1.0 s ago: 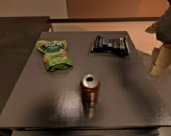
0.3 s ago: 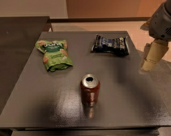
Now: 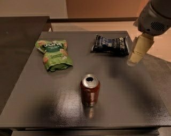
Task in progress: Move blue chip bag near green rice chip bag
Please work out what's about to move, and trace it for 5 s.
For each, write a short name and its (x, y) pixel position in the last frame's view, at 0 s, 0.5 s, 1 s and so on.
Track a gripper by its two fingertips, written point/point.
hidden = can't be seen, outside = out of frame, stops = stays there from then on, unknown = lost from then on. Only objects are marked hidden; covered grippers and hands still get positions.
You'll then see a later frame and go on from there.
blue chip bag: (111, 46) (111, 46) (111, 46) (111, 46) (111, 46) (111, 46) (111, 46) (112, 44) (110, 44) (102, 42) (93, 41)
robot gripper: (131, 64)/(134, 24) (118, 55)/(126, 23) (109, 51)/(120, 24) (105, 50)/(116, 26) (103, 51)/(114, 28) (102, 50)/(113, 30) (104, 50)/(112, 36) (105, 48)/(108, 42) (103, 45)/(105, 42) (95, 43)/(97, 40) (86, 42)/(88, 39)

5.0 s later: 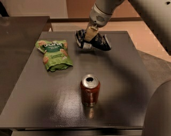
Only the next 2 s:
blue chip bag: (93, 41) (88, 43) (86, 46) (84, 49) (83, 52)
robot gripper: (86, 42)/(88, 39) (82, 44)/(83, 41) (80, 46)/(82, 40) (79, 50)/(83, 37) (79, 53)/(84, 35)

